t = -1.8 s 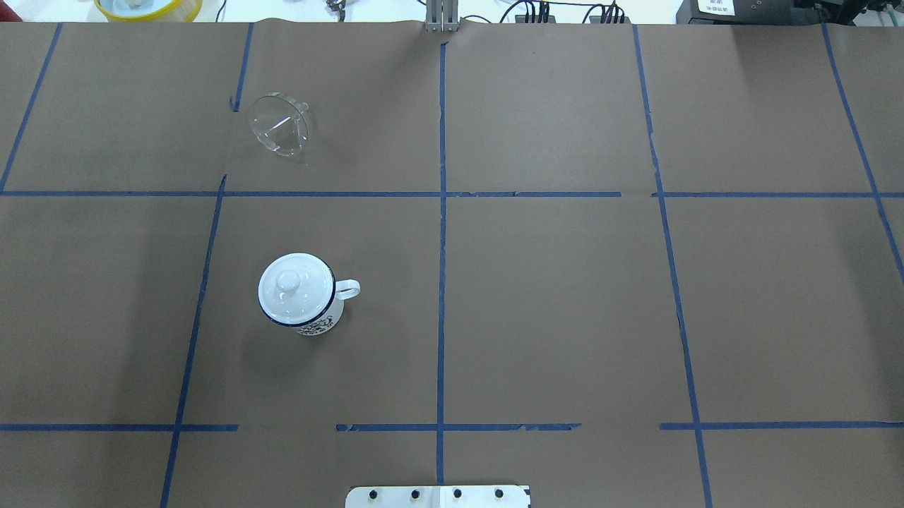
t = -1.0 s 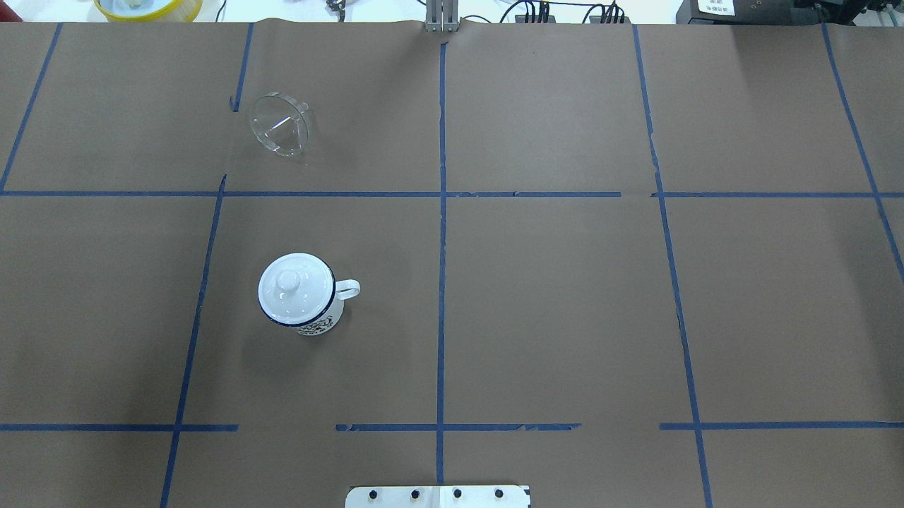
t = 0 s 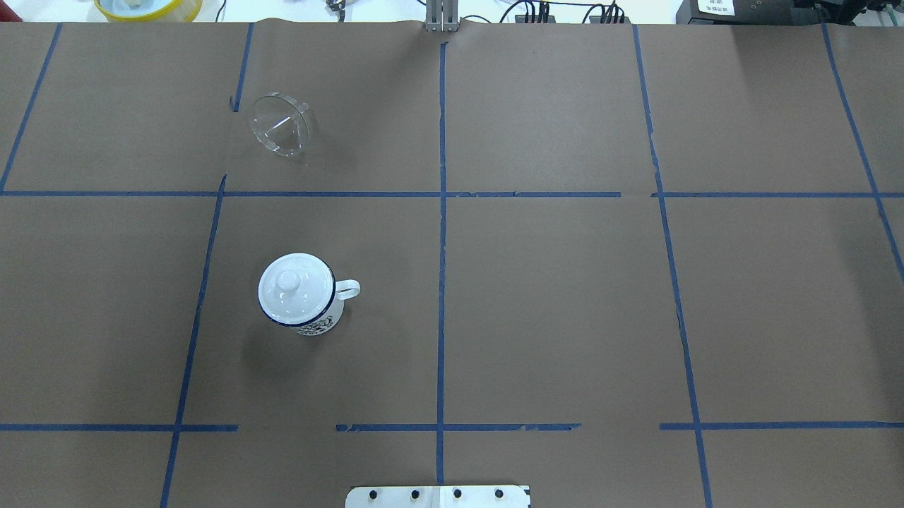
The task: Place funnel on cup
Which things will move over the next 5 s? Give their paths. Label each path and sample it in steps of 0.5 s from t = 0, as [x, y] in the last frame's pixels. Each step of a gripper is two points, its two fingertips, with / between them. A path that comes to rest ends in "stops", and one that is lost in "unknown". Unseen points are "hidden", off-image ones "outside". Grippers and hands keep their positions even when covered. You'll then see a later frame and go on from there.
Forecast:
robot's left gripper: outside [112, 175]/[170, 181] [251, 257]/[312, 251] [267, 273]/[326, 267] [264, 271]/[321, 265] [265, 272]/[320, 266] [268, 273]/[317, 268] [271, 275]/[315, 270] [274, 281]/[318, 277] [271, 284]/[312, 281] [279, 281]/[305, 279]

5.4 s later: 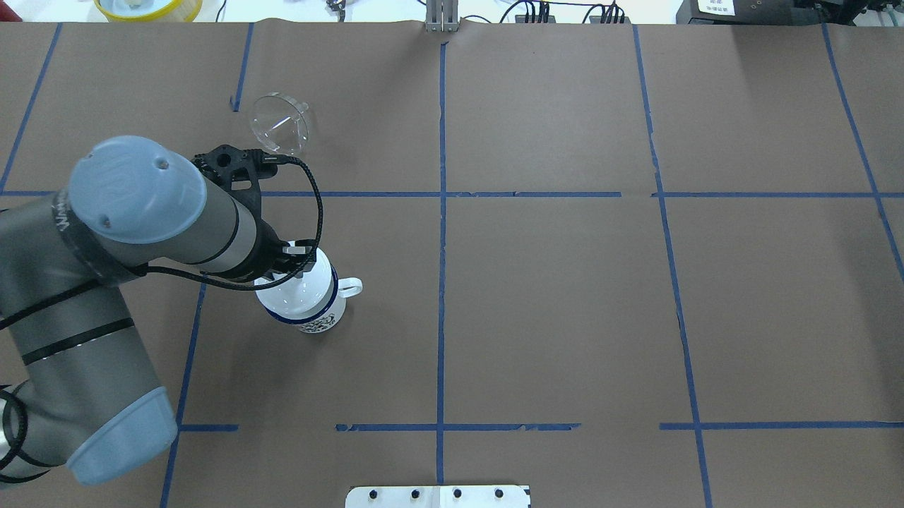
white round lid: [294, 281] [222, 295] [199, 319] [208, 330] [218, 336] [227, 341] stops
robot's left gripper: [272, 273]/[296, 271] [188, 292]/[213, 293] [175, 314]/[196, 315] [194, 332]/[215, 333] [202, 336]/[225, 336] [185, 324]/[238, 326] [198, 252]/[254, 241] [264, 186]/[298, 148] [286, 154]/[306, 111] [281, 132]/[297, 92] [278, 115]/[291, 80]

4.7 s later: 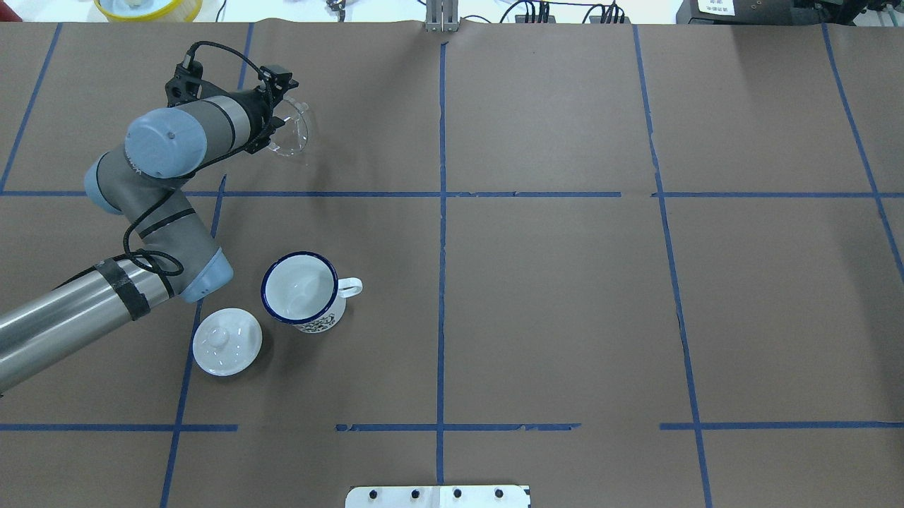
clear glass funnel: [281, 124] [281, 124] [289, 108] [297, 91] [295, 102] [277, 155] [271, 201] [279, 239] [287, 278] [291, 280] [296, 283]
robot's left gripper: [279, 122]/[293, 85] [280, 114]/[291, 80] [289, 97]/[290, 93] [299, 63]/[300, 61] [317, 45]/[318, 43] [310, 101]/[313, 99] [298, 184]/[301, 183] [313, 237]/[316, 236] [324, 271]/[327, 271] [332, 276]/[335, 275] [331, 276]/[333, 276]

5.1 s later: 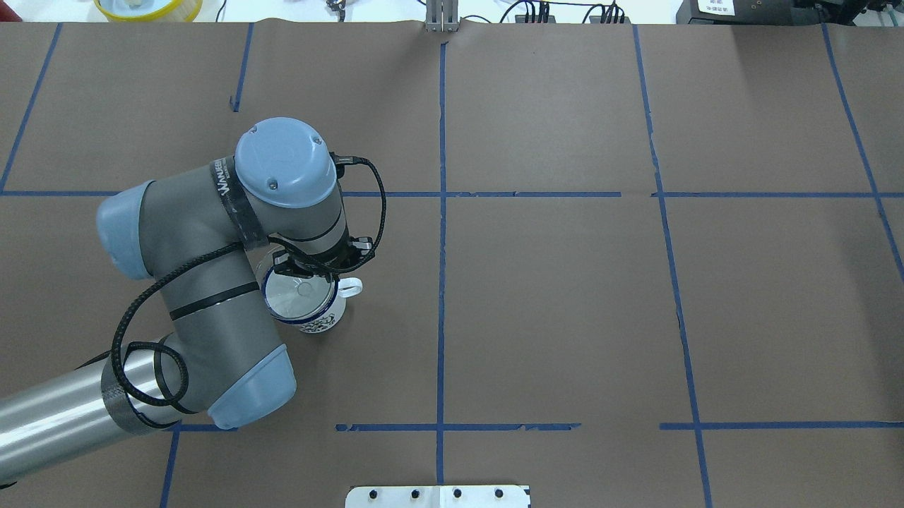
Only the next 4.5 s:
robot's left gripper: [330, 276]/[333, 276] [316, 277]/[344, 273] [228, 229]/[290, 234] [51, 171]/[110, 192] outside outside outside stops

